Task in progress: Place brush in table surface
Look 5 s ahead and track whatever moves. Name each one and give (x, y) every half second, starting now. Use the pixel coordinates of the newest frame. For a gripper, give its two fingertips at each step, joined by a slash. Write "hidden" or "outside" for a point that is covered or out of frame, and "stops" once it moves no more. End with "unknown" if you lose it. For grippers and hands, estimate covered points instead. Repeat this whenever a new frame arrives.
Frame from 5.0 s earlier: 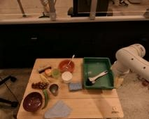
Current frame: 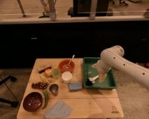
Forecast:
white dish brush with black bristles: (96, 78) (96, 78) (96, 78) (96, 78) (97, 78) (97, 78) (98, 78) (98, 79) (99, 79) stops
robot's right gripper: (100, 81)/(92, 67) (101, 80)/(93, 66) (102, 79)/(94, 66) (103, 79)/(95, 67) (101, 79)/(94, 67) (101, 80)/(94, 68) (102, 82)/(95, 71) (102, 83)/(95, 71) (102, 84)/(95, 73) (101, 83)/(96, 75) (99, 80)/(98, 78)

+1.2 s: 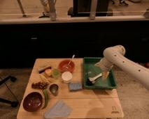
white dish brush with black bristles: (96, 78) (97, 78) (97, 78) (97, 78) (98, 79) (98, 79) (99, 79) (99, 79) (99, 80) (98, 82) (97, 84)
robot's right gripper: (103, 79)/(95, 66) (102, 79)/(95, 67) (101, 79)/(93, 67) (101, 81)/(94, 69) (101, 83)/(94, 71) (102, 83)/(95, 72) (102, 84)/(95, 73) (100, 82)/(96, 77) (99, 80)/(98, 79) stops

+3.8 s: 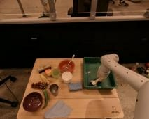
white dish brush with black bristles: (99, 79) (99, 81) (98, 83) (97, 85) (96, 87) (95, 89) (94, 91) (93, 92) (92, 94) (92, 96) (92, 97)
green plastic tray: (99, 73) (99, 74) (99, 74) (100, 74) (100, 75) (100, 75) (100, 75) (100, 76) stops
robot's right gripper: (99, 80)/(98, 78) (98, 81)/(97, 80) (98, 81)/(98, 80) (99, 81)/(98, 80) (99, 82)/(99, 81) (99, 84)/(98, 83) (97, 86)/(96, 85) (94, 90)/(93, 89) (93, 94)/(92, 93) (91, 97)/(90, 95) (92, 97)/(91, 96)

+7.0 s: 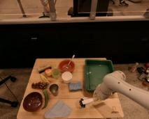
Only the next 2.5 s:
robot's right gripper: (94, 100)/(94, 98) (93, 101)/(93, 99) (92, 101)/(91, 99) (91, 101)/(91, 99) (91, 101)/(91, 100) (91, 102)/(90, 100)

